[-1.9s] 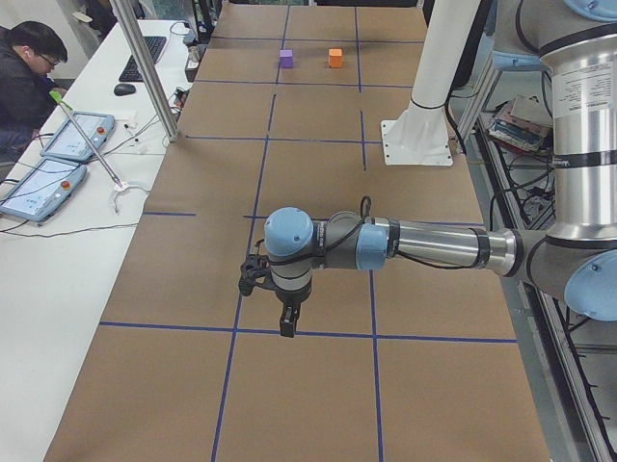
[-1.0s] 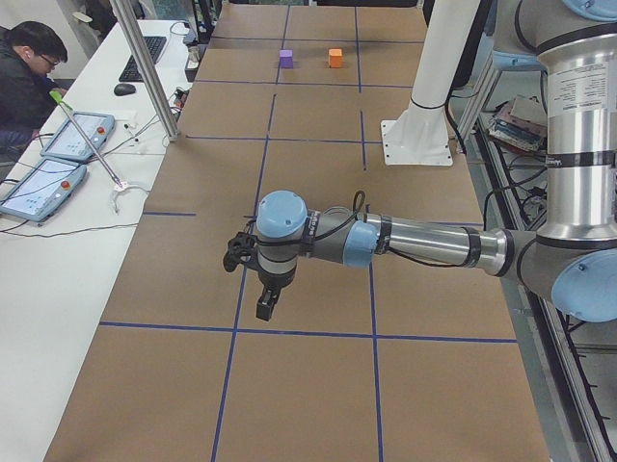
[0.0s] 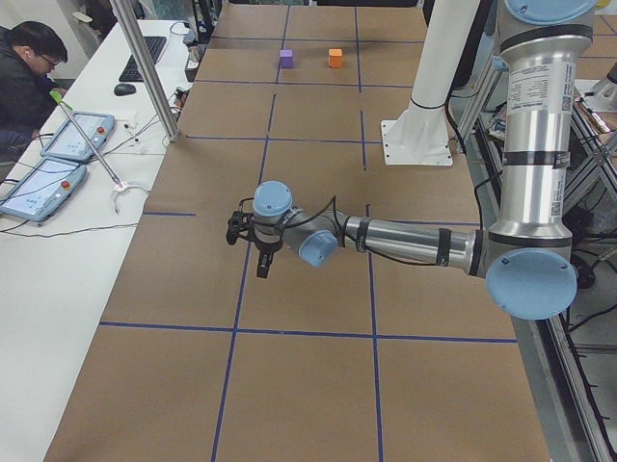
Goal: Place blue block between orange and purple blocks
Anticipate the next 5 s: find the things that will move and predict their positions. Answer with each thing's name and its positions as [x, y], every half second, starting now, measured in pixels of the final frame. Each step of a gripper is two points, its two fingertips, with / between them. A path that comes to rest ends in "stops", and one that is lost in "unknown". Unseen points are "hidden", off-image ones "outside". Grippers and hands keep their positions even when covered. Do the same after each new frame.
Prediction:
light blue block: hidden [298, 235] [297, 233] [296, 232] [291, 206] [284, 157] [293, 140] [298, 132] stops
robot's left gripper: [265, 271]/[271, 244] [283, 248]/[285, 224] [292, 243]/[293, 221] [296, 248]/[297, 228] [288, 224]/[290, 213] [283, 165]/[286, 155] [293, 139]/[295, 131] [299, 142]/[301, 132] [290, 139]/[291, 124] [275, 149]/[279, 133] [252, 205]/[263, 185]
robot's right gripper: [314, 4]/outside [314, 4]/outside [315, 4]/outside [315, 4]/outside [315, 4]/outside [315, 4]/outside [315, 5]/outside [316, 5]/outside [315, 4]/outside [310, 3]/outside [295, 11]/[290, 4]

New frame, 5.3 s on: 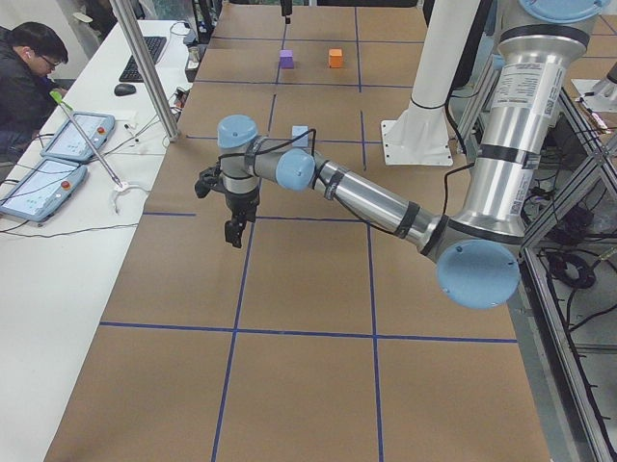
light blue block: [300, 136] [300, 136] [300, 136] [300, 136] [299, 133] [296, 118] [292, 102] [294, 88] [303, 73] [312, 59] [314, 57]
robot's left gripper: [238, 245]/[251, 222] [238, 290]/[250, 259] [240, 297]/[252, 264] [240, 296]/[252, 264] stops
robot's right gripper: [288, 26]/[285, 19] [290, 74]/[289, 65] [291, 117]/[293, 104] [294, 137]/[295, 123] [299, 142]/[300, 128] [299, 141]/[299, 132] [288, 119]/[290, 112] [297, 85]/[297, 78] [312, 65]/[312, 59] [314, 60]/[314, 53] [312, 53]/[311, 44]

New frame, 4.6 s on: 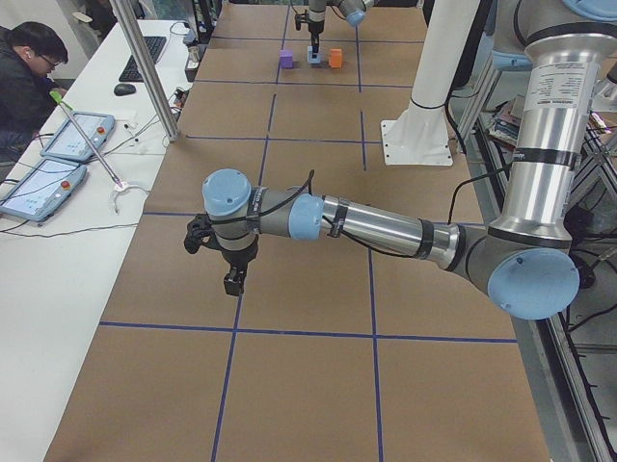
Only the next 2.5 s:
robot's left gripper: [240, 292]/[251, 260] [239, 292]/[251, 260] [235, 298]/[251, 267] [264, 331]/[276, 296] [282, 343]/[292, 308] [286, 345]/[295, 310]
robot's right gripper: [314, 60]/[313, 52] [310, 47]/[309, 38] [310, 15]/[307, 7] [315, 2]/outside stops

